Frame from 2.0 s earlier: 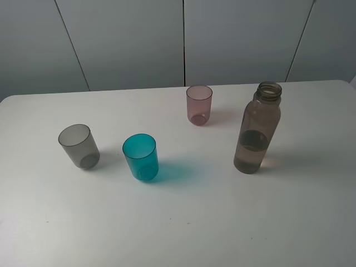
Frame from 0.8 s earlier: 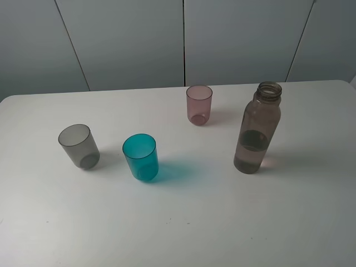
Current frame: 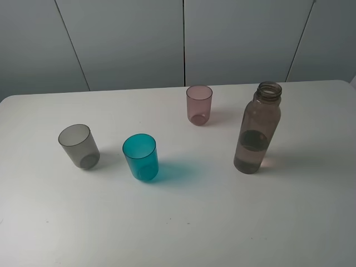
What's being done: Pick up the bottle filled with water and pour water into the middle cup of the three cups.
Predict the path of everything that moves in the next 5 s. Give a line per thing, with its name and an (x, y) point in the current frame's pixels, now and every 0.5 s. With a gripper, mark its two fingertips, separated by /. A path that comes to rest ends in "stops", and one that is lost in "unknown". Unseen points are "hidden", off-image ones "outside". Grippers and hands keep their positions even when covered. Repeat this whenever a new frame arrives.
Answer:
black robot gripper: outside outside outside (301, 102)/(349, 78) (280, 147)/(333, 119) (262, 164)/(309, 136) (248, 166)/(288, 143) (243, 160)/(284, 145) (240, 151)/(280, 137) (232, 141)/(272, 127) (231, 137)/(271, 127)

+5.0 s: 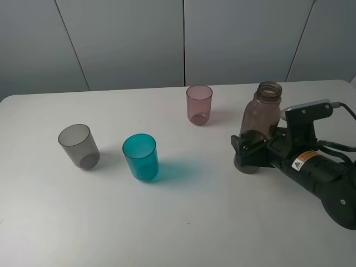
brown translucent bottle: (258, 129) (258, 129) (258, 129) (258, 129) (258, 129) (258, 127) (253, 98) (215, 52) (175, 34) (135, 43) (141, 53)
black robot gripper: (231, 137)/(271, 127) (225, 142)/(264, 130) (225, 142)/(263, 129) (226, 139)/(264, 127) (227, 134)/(266, 123) (233, 133)/(262, 125) (225, 107)/(254, 99) (189, 68)/(217, 55) (153, 53)/(178, 35) (121, 65)/(139, 44) (130, 73)/(142, 48)

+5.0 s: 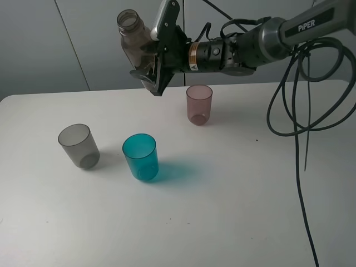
brown translucent bottle: (141, 53) (151, 55) (150, 65) (150, 74) (149, 82) (148, 88) (145, 87) (146, 93) (147, 99) stops
black robot gripper: (130, 73)/(142, 48) (142, 74)/(152, 53) (142, 83)/(149, 58) (142, 93)/(147, 63) (142, 100)/(143, 68) (145, 101)/(135, 71) (143, 100)/(135, 70) (147, 101)/(134, 77) (151, 100)/(133, 83) (152, 97)/(132, 83) (153, 93)/(130, 83)

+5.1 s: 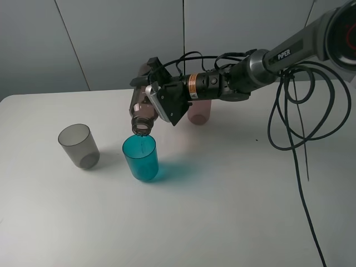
brown translucent bottle: (145, 99) (144, 98) (143, 94) (142, 92) (140, 87) (138, 82) (136, 81) (133, 81) (132, 81) (130, 78) (136, 38)
black robot gripper: (154, 92)/(130, 83) (153, 91)/(129, 83) (152, 86)/(127, 78) (151, 83)/(126, 77) (150, 75)/(124, 71) (149, 68)/(121, 66) (146, 67)/(117, 66) (144, 66)/(114, 65) (143, 66)/(113, 65) (140, 75)/(116, 58) (130, 65)/(146, 31)

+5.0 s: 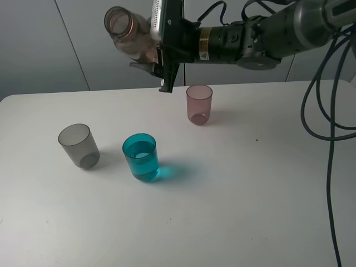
brown translucent bottle: (136, 38) (230, 10) (248, 42) (260, 70) (255, 85) (254, 91) stops
black robot gripper: (130, 65)/(146, 31) (207, 20)/(239, 10) (225, 53)/(254, 45) (237, 80)/(264, 74) (234, 91)/(260, 86) (233, 97)/(259, 92) (233, 99)/(260, 94) (231, 105)/(265, 99) (249, 102)/(291, 95) (282, 51)/(326, 36) outside

